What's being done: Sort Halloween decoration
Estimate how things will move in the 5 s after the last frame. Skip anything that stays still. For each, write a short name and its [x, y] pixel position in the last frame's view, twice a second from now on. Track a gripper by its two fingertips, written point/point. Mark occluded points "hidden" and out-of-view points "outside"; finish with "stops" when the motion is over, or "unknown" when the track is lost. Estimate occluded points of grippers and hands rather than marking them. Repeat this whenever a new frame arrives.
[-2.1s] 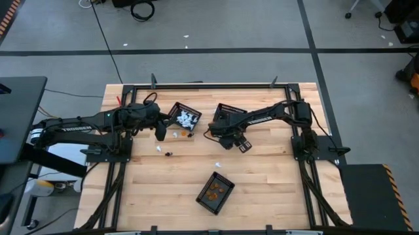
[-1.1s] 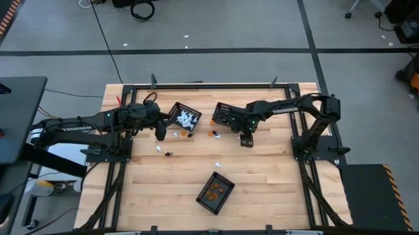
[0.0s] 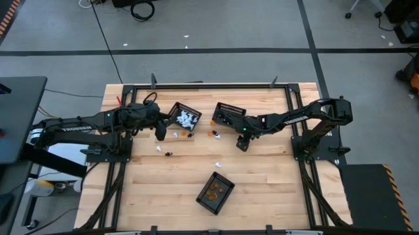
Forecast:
robot's left gripper: [172, 117]/[175, 121] [172, 117]/[175, 121] [172, 117]/[175, 121] [172, 116]/[175, 120] [171, 116]/[174, 121] [171, 116]/[174, 121] [170, 121]/[173, 125] stops
robot's right gripper: [237, 140]/[241, 133] [239, 139]/[241, 136] [239, 142]/[239, 141] [213, 141]/[214, 139] [185, 121]/[186, 120] [186, 118]/[187, 116] [186, 115]/[189, 110] [207, 133]/[208, 128] [218, 142]/[219, 135] stops

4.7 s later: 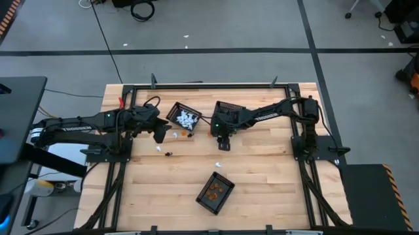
robot's right gripper: [217, 141]/[218, 134] [218, 141]/[218, 135] [218, 141]/[218, 139] [221, 145]/[221, 142] [198, 130]/[198, 127] [187, 122]/[188, 120] [188, 127]/[190, 122] [195, 110]/[197, 105] [206, 110]/[208, 103] [207, 113]/[209, 105] [207, 114]/[209, 106]

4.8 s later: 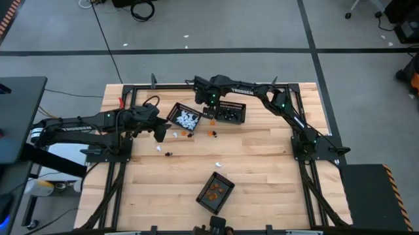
black basket of black spiders: [230, 112] [235, 114] [240, 115] stops
robot's left gripper: [168, 121]/[172, 125] [168, 121]/[172, 125] [168, 121]/[172, 125] [168, 121]/[172, 125] [172, 117]/[176, 121] [194, 108]/[197, 112] [210, 105]/[213, 109] [209, 106]/[211, 111] [208, 105]/[210, 110] [206, 106]/[207, 111] [204, 108]/[206, 113]
robot's right gripper: [207, 114]/[209, 106] [211, 115]/[214, 107] [223, 117]/[224, 110] [201, 111]/[204, 104] [213, 109]/[216, 103] [222, 106]/[225, 100] [236, 109]/[240, 103] [235, 114]/[240, 109] [233, 117]/[238, 112] stops

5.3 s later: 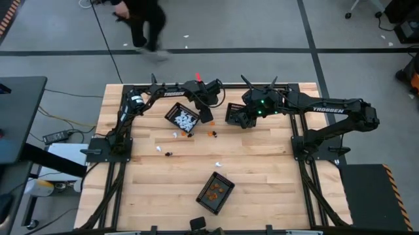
robot's left gripper: [204, 109]/[206, 113] [204, 110]/[205, 112] [204, 110]/[205, 112] [208, 108]/[208, 109] [205, 111]/[205, 111] [208, 111]/[209, 114] [204, 112]/[206, 120] [206, 117]/[207, 124] [204, 112]/[205, 119] [209, 107]/[209, 114] [211, 110]/[213, 116]

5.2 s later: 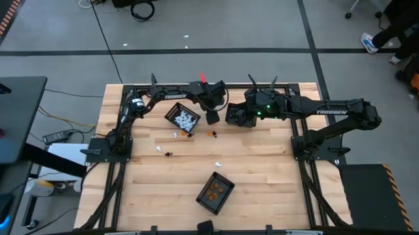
robot's left gripper: [211, 108]/[213, 114] [209, 110]/[211, 116] [202, 114]/[203, 120] [199, 117]/[199, 123] [206, 122]/[206, 129] [205, 120]/[205, 127] [206, 121]/[205, 127] [205, 126]/[205, 126] [205, 125]/[205, 125] [203, 124]/[203, 126] [200, 123]/[200, 128]

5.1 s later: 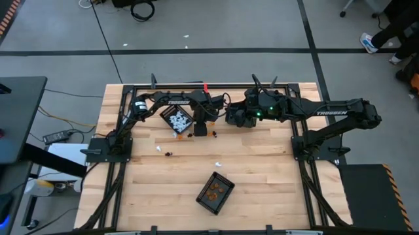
robot's left gripper: [199, 123]/[199, 129] [197, 125]/[197, 128] [196, 127]/[196, 127] [198, 128]/[198, 128] [198, 134]/[198, 134] [203, 138]/[203, 138] [184, 141]/[184, 141] [168, 142]/[168, 142] stops
robot's right gripper: [225, 109]/[229, 105] [225, 109]/[229, 105] [225, 109]/[229, 105] [225, 109]/[229, 105] [226, 109]/[229, 105] [227, 141]/[230, 134] [210, 149]/[212, 142] [191, 145]/[194, 137] [193, 142]/[196, 133] [194, 141]/[196, 136] [194, 141]/[195, 138]

